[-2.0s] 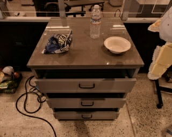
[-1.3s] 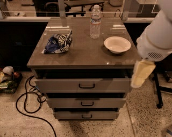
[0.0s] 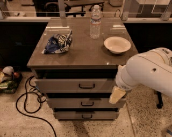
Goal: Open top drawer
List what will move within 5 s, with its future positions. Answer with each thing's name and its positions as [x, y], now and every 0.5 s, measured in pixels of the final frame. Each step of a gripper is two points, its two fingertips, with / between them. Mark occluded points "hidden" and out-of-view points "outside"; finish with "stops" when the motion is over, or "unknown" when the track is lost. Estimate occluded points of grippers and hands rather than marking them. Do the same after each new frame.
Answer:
robot gripper: [119, 66]/[111, 102] [118, 67]/[111, 103] [120, 72]/[115, 109] [119, 75]/[119, 112] [115, 74]/[119, 109] [111, 73]/[116, 106] [108, 75]/[111, 101] [107, 77]/[108, 94] [107, 79]/[108, 91] stops

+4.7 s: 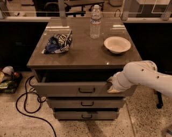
gray drawer with black handle: [85, 83] [85, 84] [85, 85] [85, 86] [85, 87] [85, 88] [85, 89] [85, 89] [85, 90] stops
robot gripper: [107, 80]/[108, 92] [106, 81]/[108, 93] [106, 83]/[107, 95] [106, 83]/[107, 95] [106, 85]/[108, 98] [106, 88]/[108, 100] [106, 89]/[108, 102] [105, 90]/[108, 102] [105, 92]/[108, 104] [105, 93]/[108, 106] [105, 94]/[109, 108]

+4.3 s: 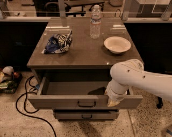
robot gripper: [105, 93]/[108, 106] [105, 94]/[109, 108] [104, 94]/[109, 110] [104, 93]/[111, 112] [104, 89]/[114, 117] [102, 84]/[116, 119] [101, 82]/[115, 116] [102, 84]/[112, 110] [105, 94]/[107, 101] [106, 95]/[108, 100] [106, 96]/[108, 100]

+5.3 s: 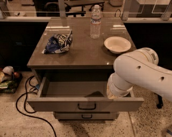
gray drawer with black handle: [85, 93] [85, 93] [85, 93] [85, 93] [85, 94] [85, 97] [85, 102] [85, 106] [85, 110] stops
robot gripper: [108, 95]/[109, 98] [108, 93]/[109, 97] [107, 93]/[109, 96] [105, 93]/[107, 96] [105, 95]/[106, 98] [106, 101]/[107, 104] [106, 110]/[107, 113] [106, 117]/[107, 120] [105, 121]/[107, 124] [105, 117]/[108, 128] [104, 114]/[109, 131]

